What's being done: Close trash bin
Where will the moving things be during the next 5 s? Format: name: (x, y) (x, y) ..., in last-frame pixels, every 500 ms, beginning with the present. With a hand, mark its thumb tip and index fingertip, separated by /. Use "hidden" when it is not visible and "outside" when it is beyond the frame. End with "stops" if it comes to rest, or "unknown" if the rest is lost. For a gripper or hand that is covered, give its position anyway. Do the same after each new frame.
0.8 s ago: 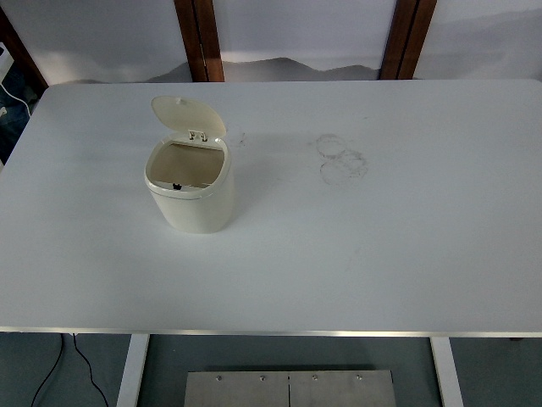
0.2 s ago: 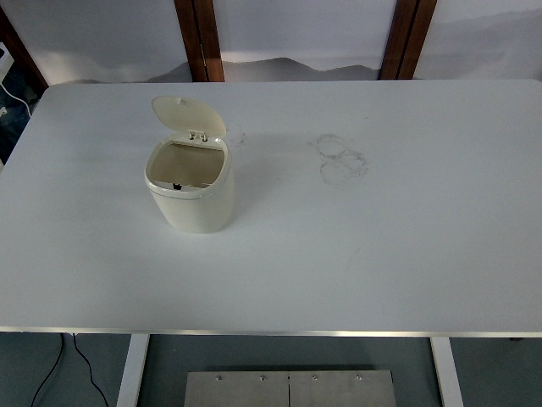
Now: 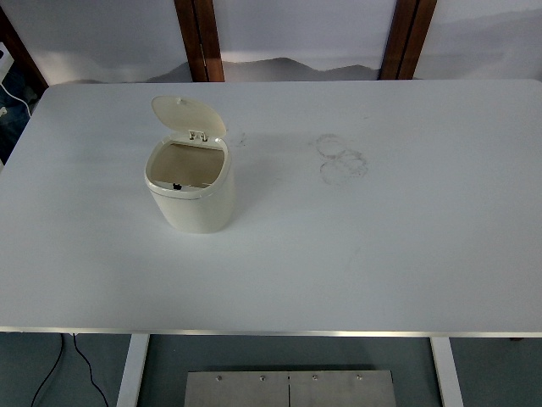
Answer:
cream trash bin lid: (189, 117) (189, 117) (189, 117) (189, 117) (189, 117) (189, 117) (189, 117) (189, 117) (187, 123) (185, 137) (185, 149)
black and white robot hand: outside outside outside (69, 1)/(50, 0) (138, 11)/(132, 0) (178, 55)/(175, 33) (186, 99)/(182, 71) (177, 120)/(175, 85) (169, 141)/(169, 102) (156, 170)/(158, 131) (156, 190)/(158, 150)

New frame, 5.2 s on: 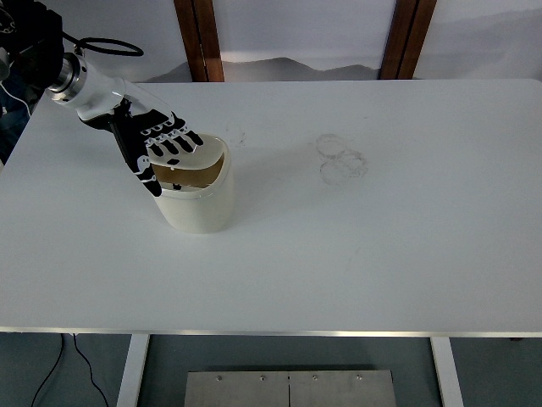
black and white robot hand: (158, 195)/(162, 155) (158, 208)/(161, 168) (161, 212)/(164, 172) (157, 218)/(161, 178) (155, 215)/(159, 176) (173, 156)/(173, 117) (187, 105)/(185, 64) outside outside (31, 0)/(13, 0) (28, 34)/(12, 23)

